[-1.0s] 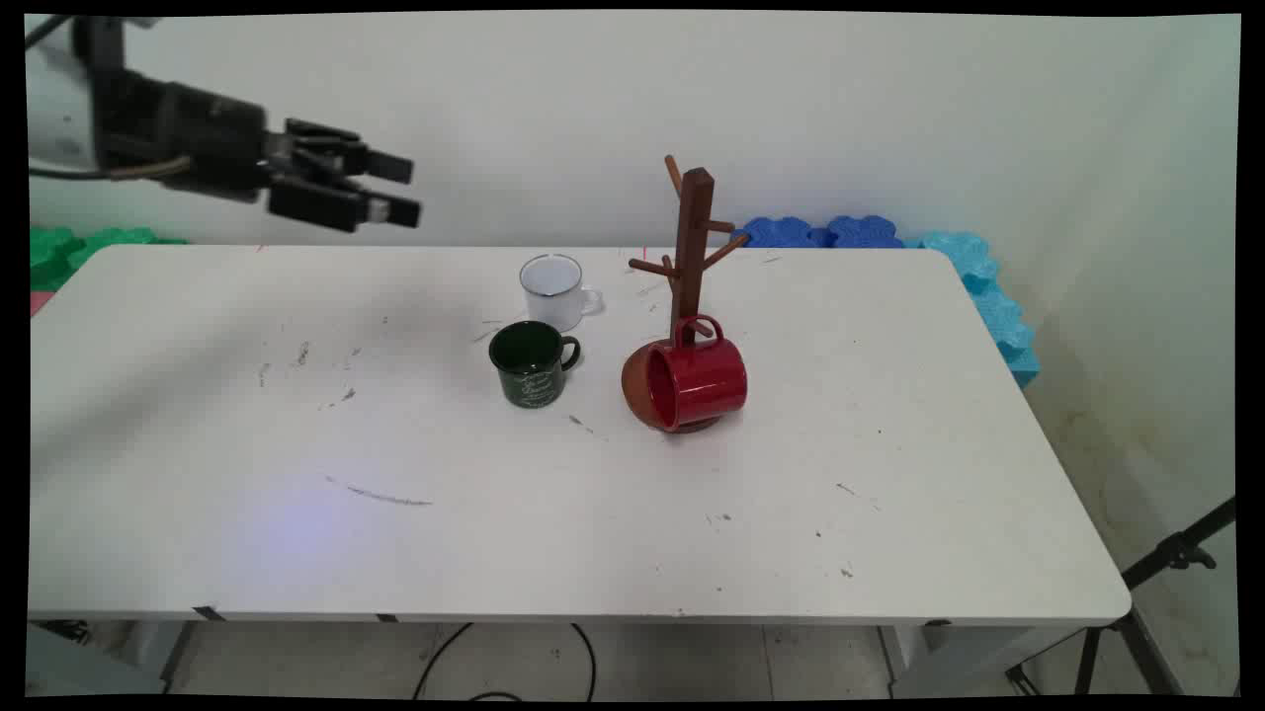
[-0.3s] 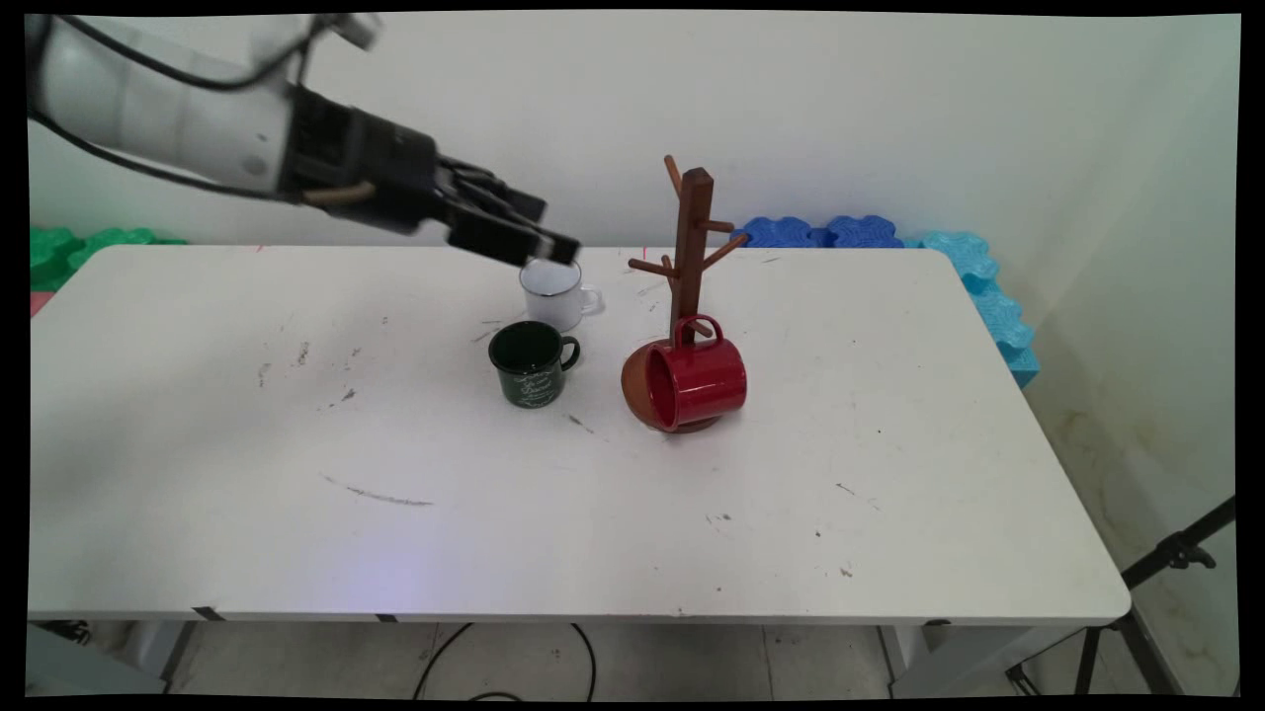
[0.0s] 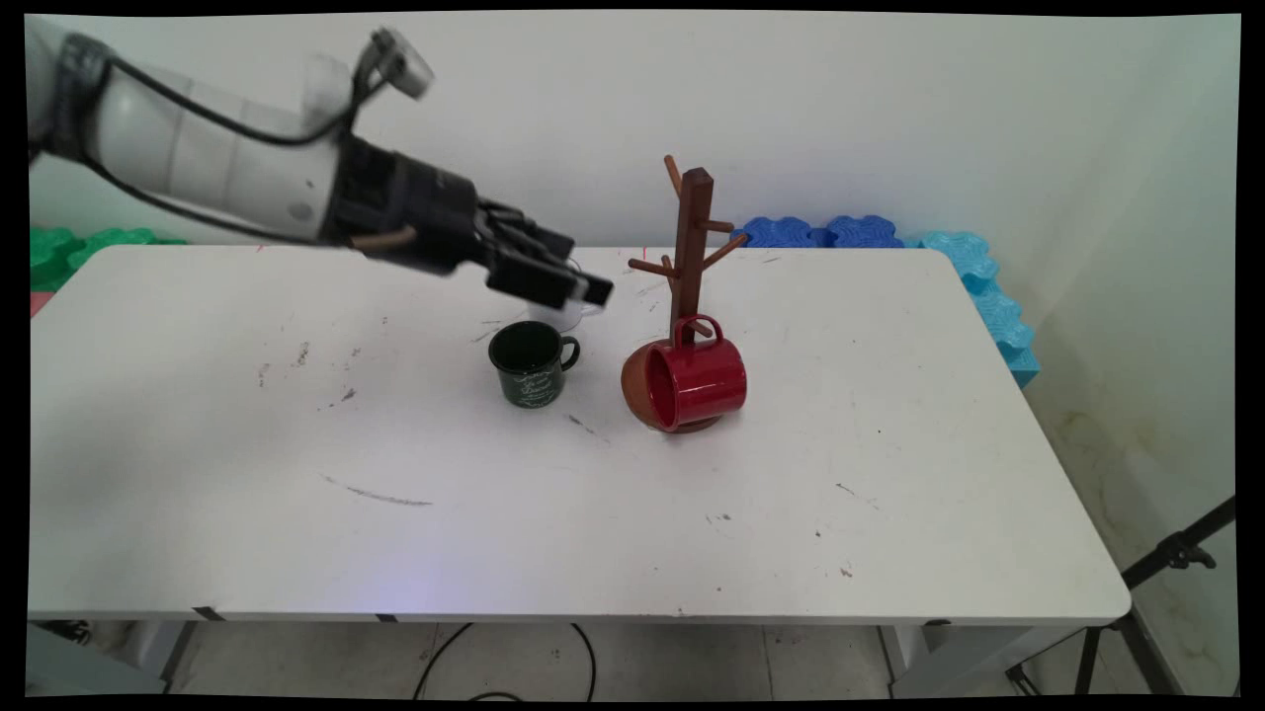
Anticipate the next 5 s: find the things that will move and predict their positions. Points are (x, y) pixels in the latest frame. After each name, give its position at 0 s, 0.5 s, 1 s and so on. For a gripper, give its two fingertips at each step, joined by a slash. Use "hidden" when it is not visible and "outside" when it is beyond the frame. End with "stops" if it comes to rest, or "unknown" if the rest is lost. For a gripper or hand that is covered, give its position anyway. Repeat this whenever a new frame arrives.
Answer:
black robot gripper: (609, 294)/(571, 249) (644, 372)/(601, 321) (667, 400)/(620, 350) (662, 407)/(610, 362) (656, 407)/(605, 369) (686, 412)/(634, 379) (710, 411)/(662, 381) (725, 411)/(680, 382) (728, 400)/(700, 384) (726, 393)/(714, 387) (730, 392)/(718, 386)

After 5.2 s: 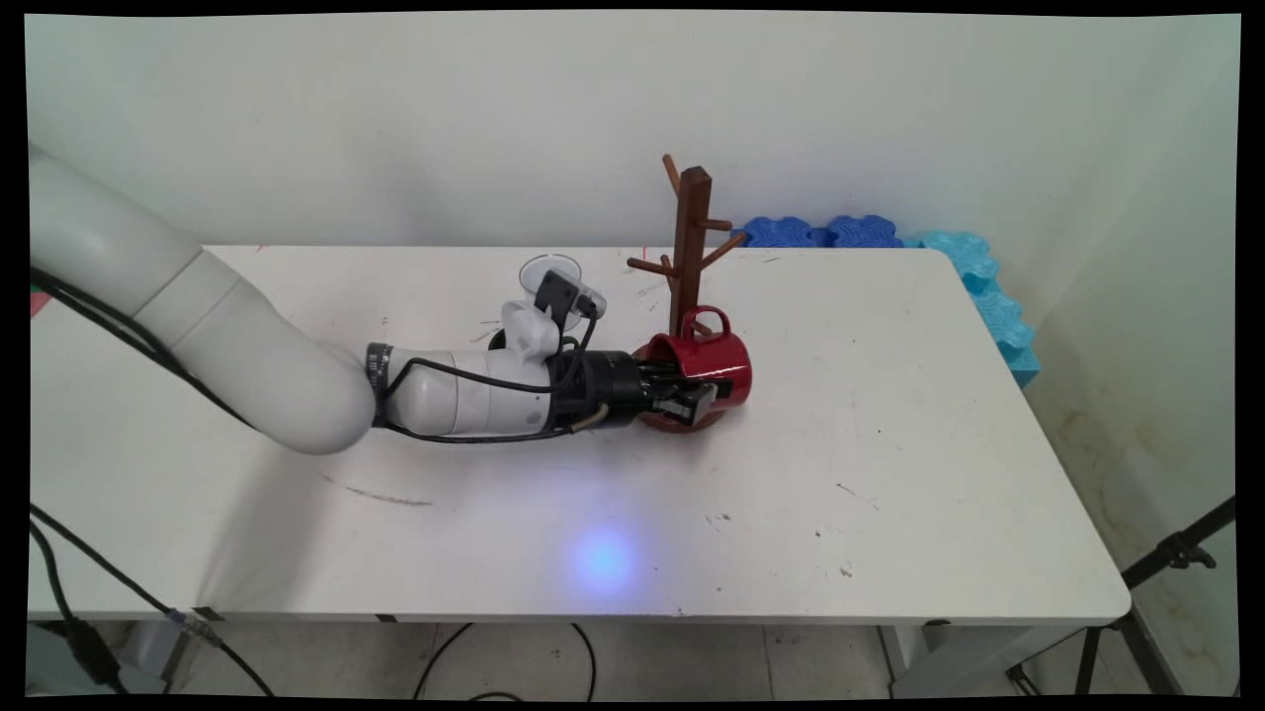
red mug: (700, 371) (702, 375) (703, 379) (670, 365) (639, 355) (617, 352) (546, 347) (488, 360) (481, 390) (497, 417) (522, 433)
black robot gripper: (731, 391)/(719, 385) (733, 398)/(721, 391) (735, 404)/(723, 396) (700, 393)/(690, 385) (662, 387)/(656, 378) (629, 392)/(626, 382) (547, 388)/(547, 378) (484, 400)/(488, 390) (480, 432)/(484, 422) (497, 459)/(501, 449) (522, 473)/(525, 463)

